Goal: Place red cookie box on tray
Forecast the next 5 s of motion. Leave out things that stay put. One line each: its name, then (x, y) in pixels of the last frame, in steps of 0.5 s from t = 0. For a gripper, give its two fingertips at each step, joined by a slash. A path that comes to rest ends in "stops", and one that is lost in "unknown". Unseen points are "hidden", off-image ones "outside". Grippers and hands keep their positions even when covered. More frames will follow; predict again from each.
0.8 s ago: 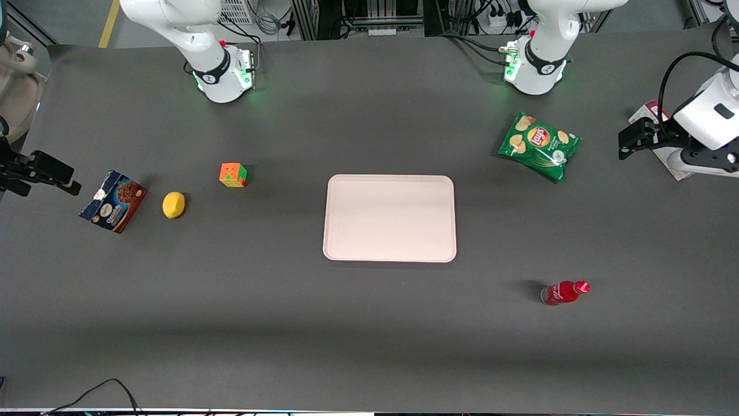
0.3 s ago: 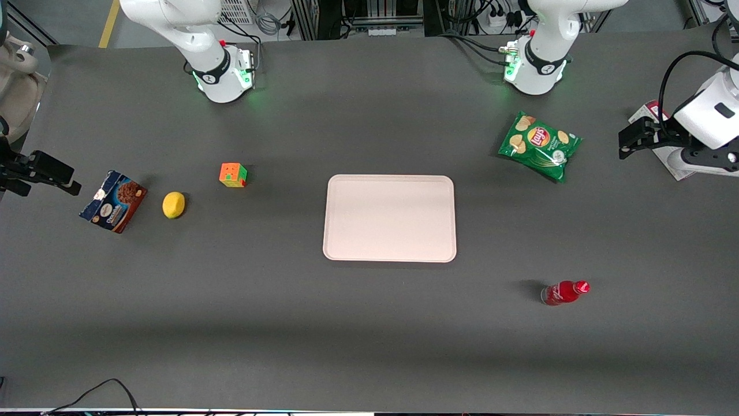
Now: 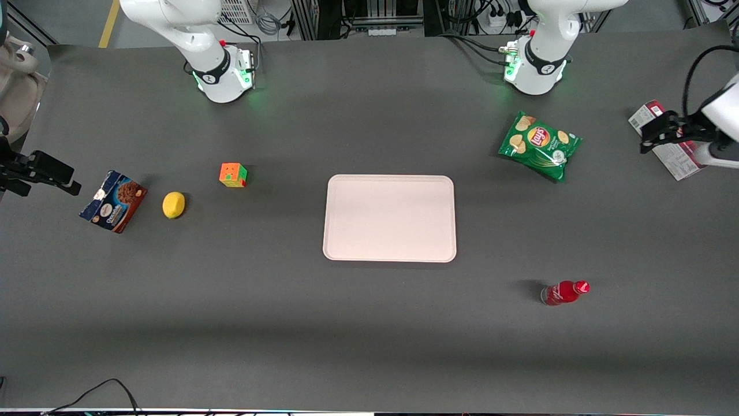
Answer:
gripper: (643, 149)/(695, 155) (684, 126)/(730, 127) (701, 113)/outside (718, 111)/outside (698, 124)/(736, 117) (689, 126)/(723, 120) (675, 133)/(704, 126) (665, 136)/(693, 129) (659, 136)/(684, 129) (663, 136)/(673, 133) (663, 142)/(673, 139)

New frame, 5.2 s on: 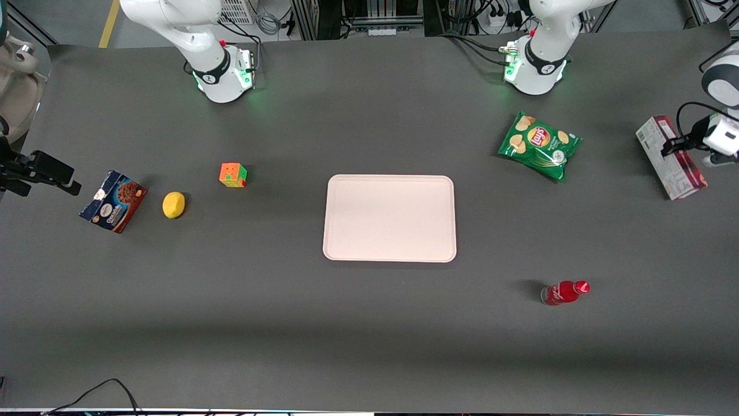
red cookie box: (671, 157) (672, 190) (621, 208) (533, 211) (470, 219) (449, 219) (445, 216) stops
gripper: (664, 151)/(674, 149) (667, 185)/(680, 185) (619, 203)/(634, 202) (521, 203)/(535, 202) (451, 215)/(464, 215) (440, 215)/(451, 215) (436, 210)/(447, 210) (435, 210)/(446, 209) (433, 210)/(448, 209) (426, 211)/(457, 210) (431, 223)/(465, 221)

